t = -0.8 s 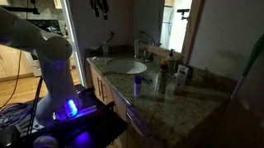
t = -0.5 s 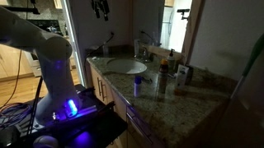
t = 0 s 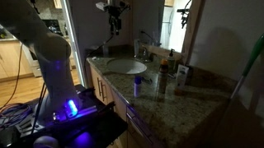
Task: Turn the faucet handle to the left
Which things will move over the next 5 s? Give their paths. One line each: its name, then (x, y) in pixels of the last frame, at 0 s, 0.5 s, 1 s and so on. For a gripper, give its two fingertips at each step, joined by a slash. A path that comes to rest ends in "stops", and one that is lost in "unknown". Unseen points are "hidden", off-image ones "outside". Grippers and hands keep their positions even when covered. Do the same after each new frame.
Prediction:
robot gripper: (112, 33)/(118, 35) (119, 36)/(123, 39) (123, 37)/(128, 41) (128, 39)/(134, 43) (133, 43)/(141, 46) (137, 45)/(145, 47) (139, 46)/(147, 48) (142, 47)/(145, 48) (141, 47)/(143, 47) (137, 47)/(138, 47) (137, 46)/(140, 47)

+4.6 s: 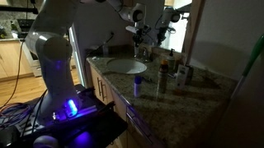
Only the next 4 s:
robot gripper: (136, 47)/(137, 47) (137, 46)/(141, 47) (138, 45)/(144, 47) (140, 45)/(146, 47) (141, 46)/(145, 47) (141, 46)/(143, 47) (139, 46)/(142, 46) (133, 44)/(137, 45) (129, 43)/(134, 44)

